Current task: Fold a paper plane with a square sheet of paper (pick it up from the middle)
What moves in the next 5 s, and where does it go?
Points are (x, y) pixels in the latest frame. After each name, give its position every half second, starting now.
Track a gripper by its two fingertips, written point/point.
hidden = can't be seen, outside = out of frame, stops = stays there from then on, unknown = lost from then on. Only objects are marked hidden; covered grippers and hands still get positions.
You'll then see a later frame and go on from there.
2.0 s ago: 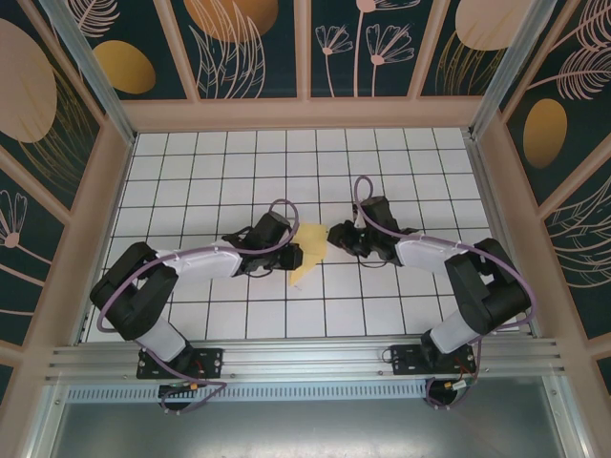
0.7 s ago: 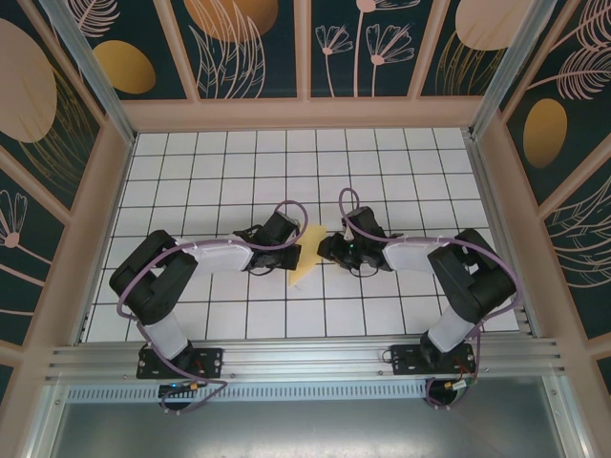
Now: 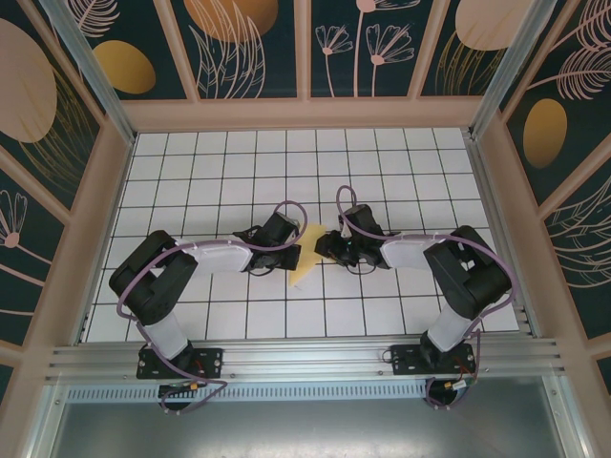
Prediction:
robot's left gripper: (293, 258)/(294, 258) (293, 258)/(294, 258) (294, 258)/(294, 258) (294, 258)/(294, 258) (287, 255)/(296, 256) (289, 261)/(300, 263) (296, 262)/(308, 267) (297, 259)/(306, 263) (295, 260)/(306, 264) (295, 260)/(304, 264) (295, 260)/(300, 262)
robot's right gripper: (316, 250)/(324, 254) (316, 249)/(324, 255) (316, 248)/(321, 253) (310, 252)/(316, 256) (310, 255)/(312, 256) (313, 247)/(315, 249) stops

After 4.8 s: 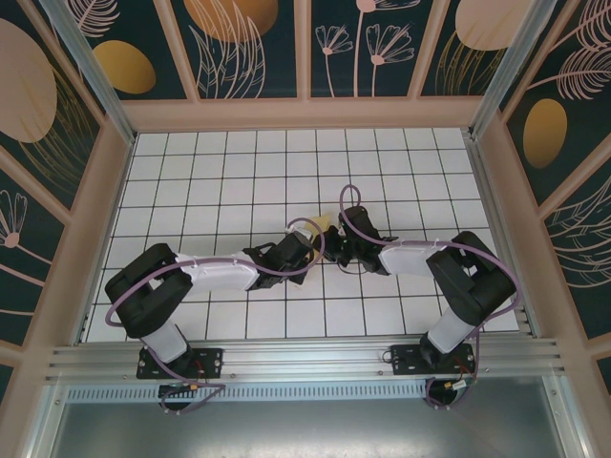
robot's right gripper: (313, 245)/(314, 246) (313, 245)/(314, 246) (313, 245)/(314, 246) (311, 244)/(315, 247) (317, 227)/(331, 236) (312, 240)/(317, 242) (304, 240)/(308, 242) (305, 241)/(309, 243) (307, 240)/(312, 242) (321, 247)/(326, 249) (322, 249)/(324, 250)

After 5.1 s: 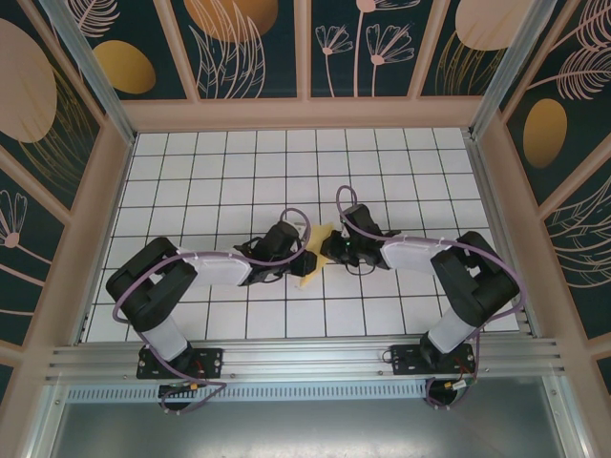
robot's left gripper: (306, 259)/(314, 261) (301, 265)/(312, 267) (302, 267)/(307, 268) (303, 267)/(306, 268) (308, 269)/(308, 270) (305, 267)/(305, 267) (307, 267)/(308, 267) (305, 270)/(310, 270) (303, 273)/(305, 273) stops
robot's right gripper: (323, 251)/(325, 252) (326, 260)/(328, 261) (324, 260)/(325, 261) (321, 261)/(322, 262) (321, 260)/(322, 261) (320, 252)/(322, 254) (310, 247)/(312, 248) (309, 250)/(311, 252) stops

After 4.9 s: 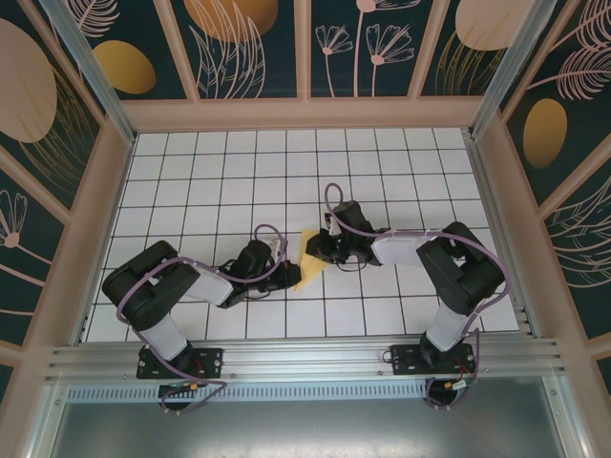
robot's left gripper: (302, 275)/(303, 275) (301, 275)/(301, 275) (299, 276)/(300, 276) (297, 277)/(300, 277) (294, 263)/(298, 262) (304, 266)/(307, 265) (299, 278)/(301, 277) (295, 282)/(296, 281) (302, 266)/(306, 265) (300, 279)/(303, 279) (296, 281)/(299, 281)

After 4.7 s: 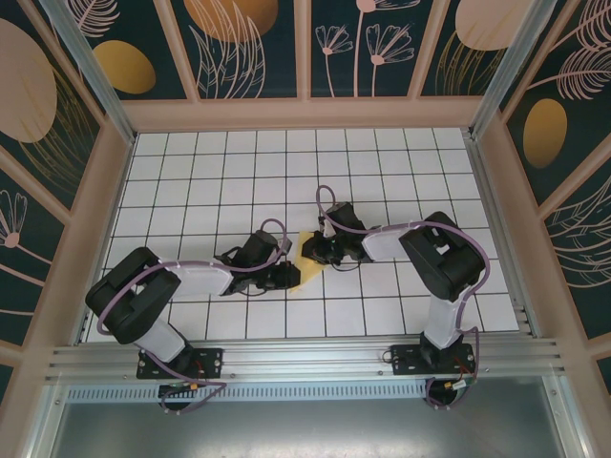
robot's left gripper: (297, 280)/(300, 280) (296, 282)/(299, 282) (296, 287)/(299, 287) (292, 291)/(295, 291) (295, 278)/(298, 278) (304, 270)/(306, 270) (300, 278)/(301, 278) stops
robot's right gripper: (302, 255)/(305, 256) (302, 254)/(304, 256) (302, 254)/(304, 255) (302, 254)/(304, 255) (301, 254)/(304, 255) (301, 254)/(304, 255) (305, 248)/(309, 250) (302, 251)/(304, 252) (303, 253)/(306, 254) (312, 233)/(315, 235) (328, 216)/(331, 218)

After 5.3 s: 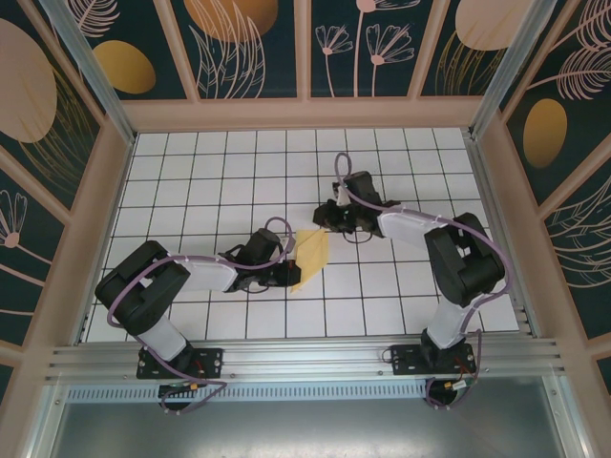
robot's left gripper: (300, 278)/(300, 278) (299, 278)/(300, 278) (299, 278)/(299, 278) (299, 278)/(300, 278) (297, 279)/(297, 279) (293, 253)/(298, 253) (296, 261)/(298, 261) (296, 265)/(297, 265) stops
robot's right gripper: (314, 219)/(318, 221) (306, 249)/(309, 250) (310, 243)/(313, 244) (324, 226)/(328, 228) (305, 240)/(308, 241) (307, 244)/(310, 245) (307, 244)/(310, 245) (306, 240)/(309, 241) (304, 249)/(306, 250) (320, 233)/(323, 234) (325, 224)/(329, 225)

